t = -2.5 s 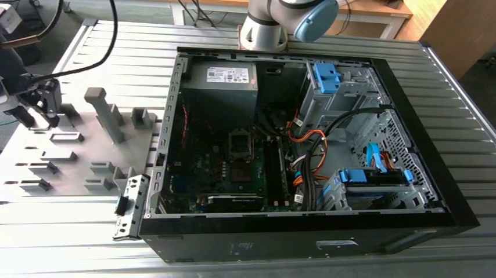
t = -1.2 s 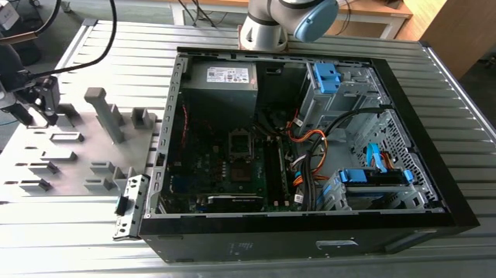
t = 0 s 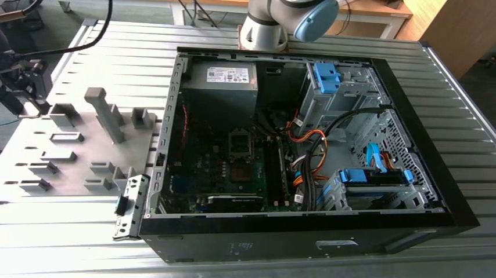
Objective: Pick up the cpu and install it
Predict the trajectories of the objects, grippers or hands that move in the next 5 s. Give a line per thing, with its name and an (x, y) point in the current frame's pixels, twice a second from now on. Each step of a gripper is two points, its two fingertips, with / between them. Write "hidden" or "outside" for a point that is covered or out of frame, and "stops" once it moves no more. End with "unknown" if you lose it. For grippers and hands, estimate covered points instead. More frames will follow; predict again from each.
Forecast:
square silver CPU chip: (29, 110) (25, 105) (21, 100) (17, 96) (13, 91) (9, 86) (5, 81) (3, 77) stops
gripper: (49, 118)/(26, 119) (45, 114)/(21, 114) (42, 110)/(18, 110) (38, 106)/(14, 106) (34, 100)/(8, 100) (30, 95)/(4, 95) (27, 91)/outside (24, 87)/outside stops

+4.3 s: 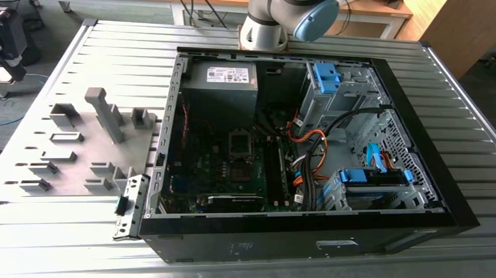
square silver CPU chip: (2, 76) (3, 76) (5, 76) (10, 76) (17, 76) (26, 76) (35, 76) (43, 77) (52, 77) (61, 77) (70, 77)
gripper: (23, 86)/outside (23, 86)/outside (25, 86)/outside (30, 86)/(3, 86) (37, 86)/(10, 86) (45, 86)/(18, 86) (52, 86)/(26, 86) (61, 86)/(35, 86) (70, 86)/(43, 86) (79, 86)/(53, 86) (87, 86)/(61, 86)

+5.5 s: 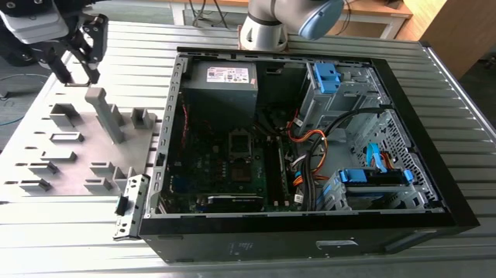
square silver CPU chip: (79, 78) (89, 78) (98, 79) (107, 79) (115, 79) (124, 80) (133, 80) (143, 80) (152, 81) (160, 81) (169, 81)
gripper: (95, 86)/(69, 86) (105, 86)/(79, 86) (114, 86)/(88, 86) (123, 86)/(98, 86) (131, 86)/(106, 86) (139, 86)/(114, 86) (148, 86)/(123, 86) (158, 86)/(133, 86) (166, 86)/(142, 87) (175, 86)/(150, 87) (183, 86)/(158, 87)

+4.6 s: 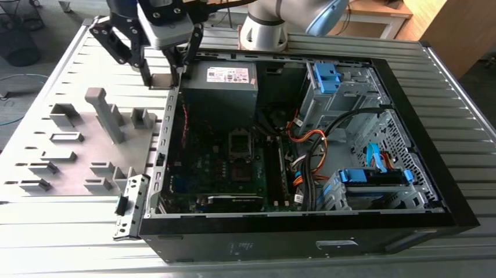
square silver CPU chip: (161, 81) (170, 81) (180, 82) (191, 82) (202, 83) (213, 83) (224, 84) (233, 84) (243, 85) (250, 85) (253, 85)
gripper: (176, 86)/(152, 87) (184, 86)/(160, 87) (193, 86)/(169, 87) (203, 87)/(179, 87) (215, 87)/(191, 87) (226, 87)/(202, 87) (237, 87)/(213, 87) (247, 87)/(224, 87) (257, 87)/(234, 87) (263, 87)/(240, 87) (265, 87)/(242, 87)

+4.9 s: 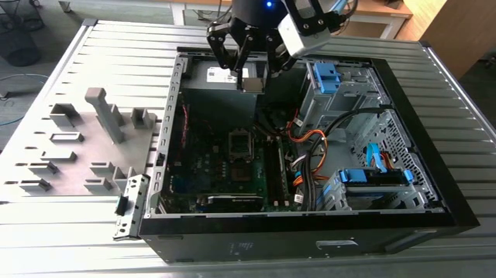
square silver CPU chip: (253, 85) (253, 85) (253, 87) (253, 89) (253, 91) (253, 92) (253, 93) (253, 95) (251, 98) (250, 100) (249, 103)
gripper: (265, 87)/(242, 87) (265, 87)/(242, 87) (265, 88)/(243, 89) (266, 91)/(243, 91) (266, 93)/(243, 93) (266, 94)/(243, 94) (267, 96)/(243, 96) (267, 96)/(243, 96) (265, 98)/(242, 99) (264, 101)/(241, 102) (263, 104)/(240, 105)

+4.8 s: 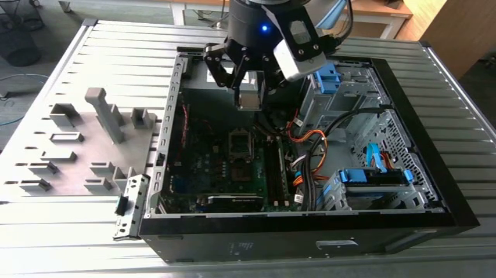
square silver CPU chip: (250, 102) (249, 105) (249, 108) (249, 110) (249, 110) (249, 111) (249, 111) (249, 112) (248, 114) (247, 117) (245, 121)
gripper: (263, 103)/(240, 103) (262, 107)/(240, 107) (262, 109)/(240, 109) (262, 110)/(240, 111) (262, 111)/(240, 112) (262, 112)/(240, 113) (262, 112)/(240, 113) (262, 113)/(240, 113) (261, 115)/(239, 116) (260, 119)/(238, 119) (259, 122)/(238, 122)

